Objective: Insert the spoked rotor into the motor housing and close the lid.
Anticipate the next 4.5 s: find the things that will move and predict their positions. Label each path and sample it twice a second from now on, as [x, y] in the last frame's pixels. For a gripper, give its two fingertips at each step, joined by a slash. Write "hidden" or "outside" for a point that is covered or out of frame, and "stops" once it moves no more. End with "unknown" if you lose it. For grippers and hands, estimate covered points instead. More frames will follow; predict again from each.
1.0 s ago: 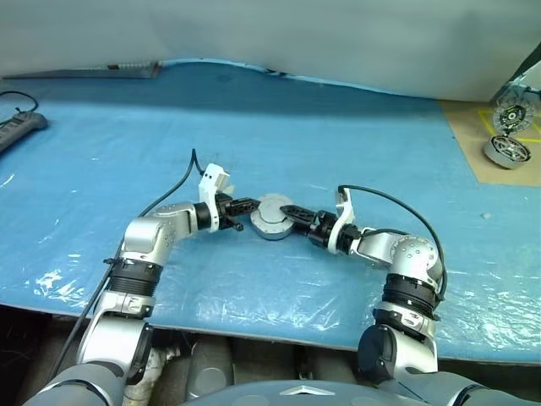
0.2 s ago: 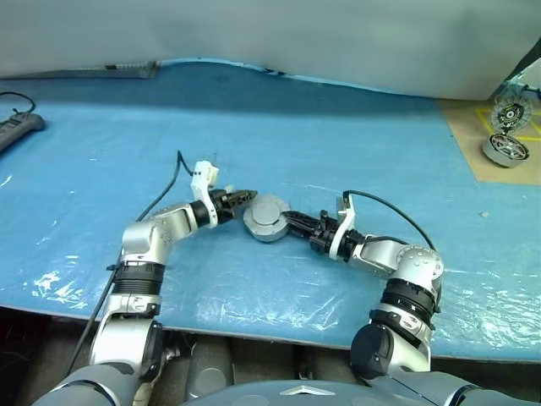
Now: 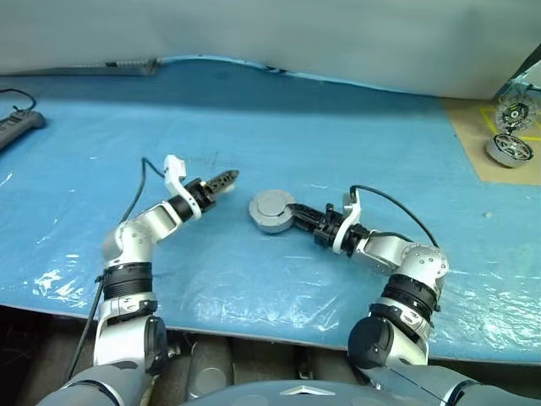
gray round motor housing with lid: [272, 211] [273, 178] [265, 173] [252, 177] [238, 180] [228, 177] [235, 163] [235, 162] [232, 170] [229, 176]
left gripper: [239, 172]/[234, 187] [238, 170]/[238, 193] [245, 167]/[247, 190] [240, 167]/[241, 189] [235, 167]/[235, 188] [234, 162]/[232, 182] [241, 150]/[237, 168] [243, 159]/[233, 171] [241, 186]/[223, 187] [242, 212]/[216, 201]
right gripper: [287, 205]/[287, 220] [286, 174]/[285, 189] [278, 170]/[280, 184] [278, 185]/[289, 190] [278, 199]/[297, 196] [280, 208]/[306, 198] [293, 214]/[323, 200] [296, 217]/[326, 203] [295, 218]/[325, 206] [298, 217]/[329, 206]

